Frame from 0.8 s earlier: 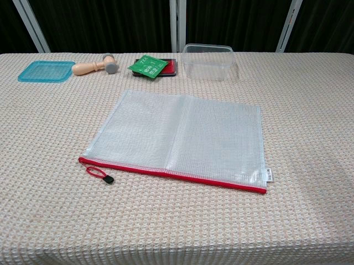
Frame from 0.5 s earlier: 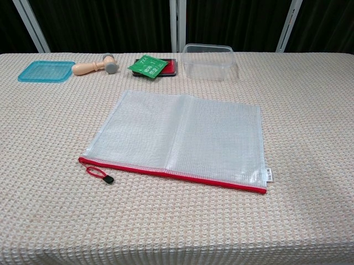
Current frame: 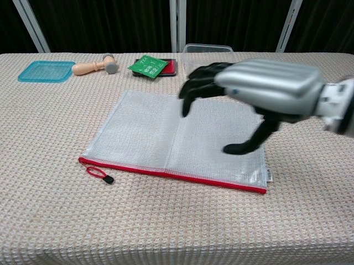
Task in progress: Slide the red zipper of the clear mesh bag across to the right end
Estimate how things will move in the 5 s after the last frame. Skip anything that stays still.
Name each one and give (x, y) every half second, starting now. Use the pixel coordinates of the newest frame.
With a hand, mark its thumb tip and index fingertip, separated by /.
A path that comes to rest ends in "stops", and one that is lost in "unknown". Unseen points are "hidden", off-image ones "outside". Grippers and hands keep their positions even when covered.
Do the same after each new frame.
clear mesh bag with red zipper: (183, 139) (183, 139) (183, 139) (182, 139) (182, 139) (185, 138) (191, 138) (190, 138) (190, 137) (193, 137) (195, 136)
left robot hand: outside outside outside outside outside outside (54, 137)/(75, 110) (94, 147)/(108, 118) (108, 149)/(119, 129) (113, 141)/(118, 132) (111, 127)/(115, 121)
right robot hand: (225, 149)/(184, 115) (126, 167)/(93, 151) (104, 174)/(82, 165) (89, 178)/(77, 175) (85, 174)/(80, 172) (90, 145)/(86, 144) (97, 118)/(93, 116) (96, 112)/(92, 109) (97, 111)/(92, 108) (100, 113)/(95, 110) (113, 116)/(108, 113)

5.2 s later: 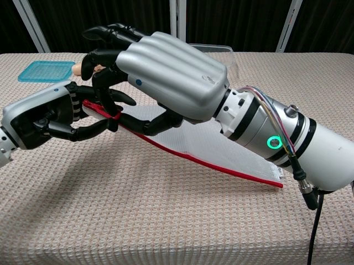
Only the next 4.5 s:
clear mesh bag with red zipper: (195, 135) (189, 132) (184, 126) (175, 119) (163, 114) (149, 109) (136, 100) (144, 103) (171, 121) (172, 122)
left robot hand: (109, 121)/(114, 115) (101, 106)/(104, 99) (96, 101)/(98, 91) (88, 96)/(88, 84) (76, 88)/(77, 76) (65, 81)/(66, 70) (51, 78)/(52, 68) (56, 88)/(56, 78) (60, 116)/(77, 91) outside
right robot hand: (121, 118)/(116, 114) (127, 118)/(122, 114) (137, 109)/(133, 105) (150, 106)/(146, 102) (170, 107)/(166, 103) (200, 118)/(196, 115) (238, 142)/(233, 138) (283, 148)/(278, 144) (289, 152)/(286, 147) outside

